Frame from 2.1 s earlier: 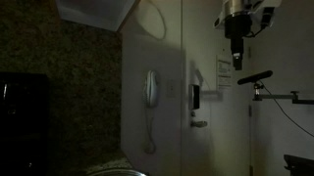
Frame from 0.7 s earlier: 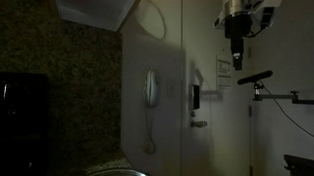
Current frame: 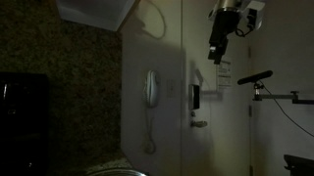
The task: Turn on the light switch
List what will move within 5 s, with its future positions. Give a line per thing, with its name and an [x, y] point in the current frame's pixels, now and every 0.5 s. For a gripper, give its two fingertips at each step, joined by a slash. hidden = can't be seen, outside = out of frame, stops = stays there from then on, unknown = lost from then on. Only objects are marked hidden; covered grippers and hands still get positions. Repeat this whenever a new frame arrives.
gripper: [216, 64]/[211, 59] [206, 59]/[198, 53] [202, 57]/[192, 49] [201, 57]/[191, 51] [196, 58]/[193, 56] [196, 58]/[193, 56] [197, 59]/[193, 55] [200, 56]/[190, 49] [193, 54]/[188, 50] [190, 53]/[190, 53] [190, 55]/[189, 54]

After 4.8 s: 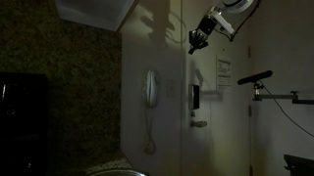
gripper: [190, 54]/[190, 54] [188, 59]/[188, 59] [184, 66]/[183, 66] [181, 69]/[181, 68] [176, 67]/[176, 67] [180, 74]/[180, 74] [179, 76]/[179, 76] [176, 78]/[176, 78] [175, 80]/[175, 80] [175, 83]/[175, 83] [174, 85]/[173, 85]

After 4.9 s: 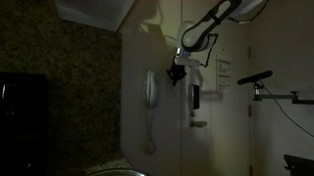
gripper: [174, 85]/[174, 85] [174, 84]/[174, 84] [173, 86]/[173, 86] [174, 88]/[173, 88] [174, 89]/[174, 89] [178, 89]/[178, 89] [187, 90]/[187, 90] [193, 86]/[193, 86] [192, 79]/[192, 79] stops

